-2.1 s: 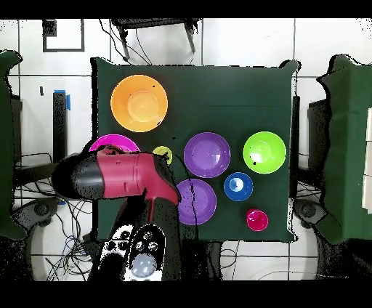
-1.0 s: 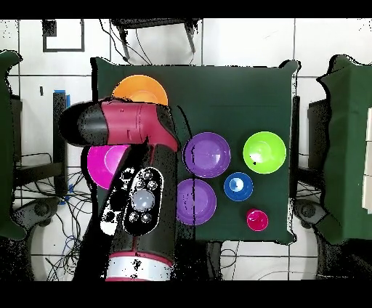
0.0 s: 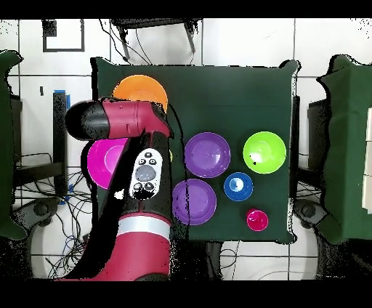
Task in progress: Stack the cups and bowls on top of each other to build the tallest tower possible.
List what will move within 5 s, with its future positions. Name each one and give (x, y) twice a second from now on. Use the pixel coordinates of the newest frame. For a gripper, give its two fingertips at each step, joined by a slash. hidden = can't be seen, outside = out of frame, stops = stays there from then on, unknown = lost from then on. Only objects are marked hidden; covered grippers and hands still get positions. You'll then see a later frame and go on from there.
gripper: (121, 103)/(133, 106) (118, 105)/(130, 108) (110, 112)/(121, 114) (106, 112)/(118, 114) (110, 104)/(122, 106) (110, 101)/(121, 102) (109, 101)/(120, 102) (107, 101)/(118, 103) (102, 96)/(114, 97) (101, 95)/(113, 96) (103, 100)/(114, 101)

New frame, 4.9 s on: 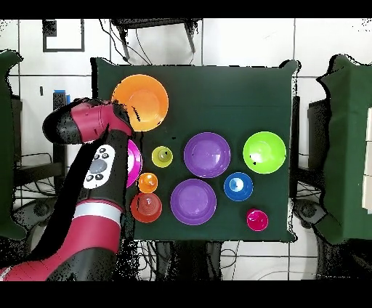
gripper: (102, 98)/(114, 100) (108, 105)/(119, 106) (116, 104)/(116, 104) (116, 101)/(116, 101) (110, 99)/(121, 101) (110, 99)/(121, 101) (113, 100)/(116, 100) (114, 100)/(114, 100) (112, 100)/(117, 101) (109, 99)/(119, 101) (108, 99)/(119, 101)

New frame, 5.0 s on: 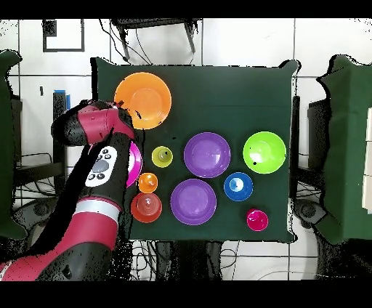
gripper: (108, 100)/(119, 101) (110, 102)/(121, 104) (117, 102)/(117, 102) (113, 102)/(119, 103) (111, 102)/(122, 104) (111, 102)/(122, 104) (111, 102)/(122, 103) (110, 102)/(121, 103) (109, 102)/(119, 103) (114, 101)/(114, 101) (112, 98)/(112, 98)

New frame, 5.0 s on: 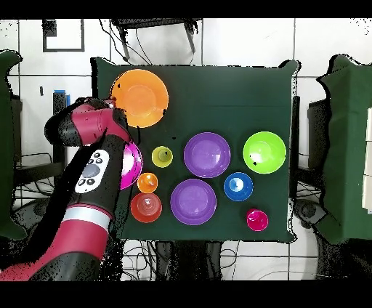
large orange bowl: (139, 98) (141, 96) (150, 96) (149, 96) (136, 95) (122, 92) (120, 88) (120, 85) (121, 85) (123, 87) (127, 91)
gripper: (112, 98)/(112, 98) (112, 93)/(112, 93) (130, 82)/(130, 82) (140, 79)/(140, 79) (123, 80)/(123, 80) (108, 79)/(108, 79) (108, 76)/(108, 76) (108, 70)/(108, 70) (110, 69)/(110, 69) (121, 74)/(121, 74) (132, 80)/(132, 80)

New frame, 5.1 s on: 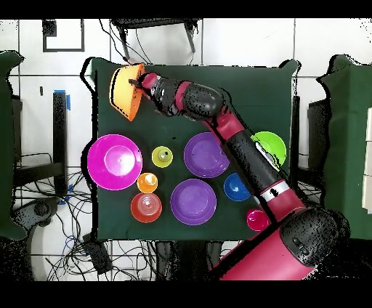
large orange bowl: (127, 92) (131, 92) (138, 91) (147, 90) (157, 88) (165, 91) stops
gripper: (133, 81)/(133, 81) (141, 82)/(141, 82) (153, 80)/(153, 80) (164, 77)/(164, 77) (169, 72)/(174, 74) (188, 75)/(195, 75) (212, 65)/(222, 64) (210, 60)/(222, 57) (164, 59)/(177, 59) (129, 84)/(142, 84) (134, 93)/(146, 94)

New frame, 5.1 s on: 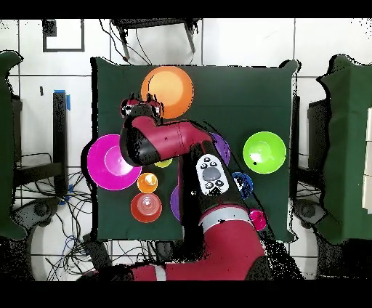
gripper: (135, 93)/(148, 94) (145, 92)/(157, 95) (147, 91)/(159, 95) (149, 88)/(160, 92) (149, 83)/(160, 87) (159, 81)/(169, 85) (178, 81)/(188, 85) (174, 72)/(186, 77) (163, 64)/(175, 68) (153, 75)/(164, 80) (134, 87)/(146, 92)

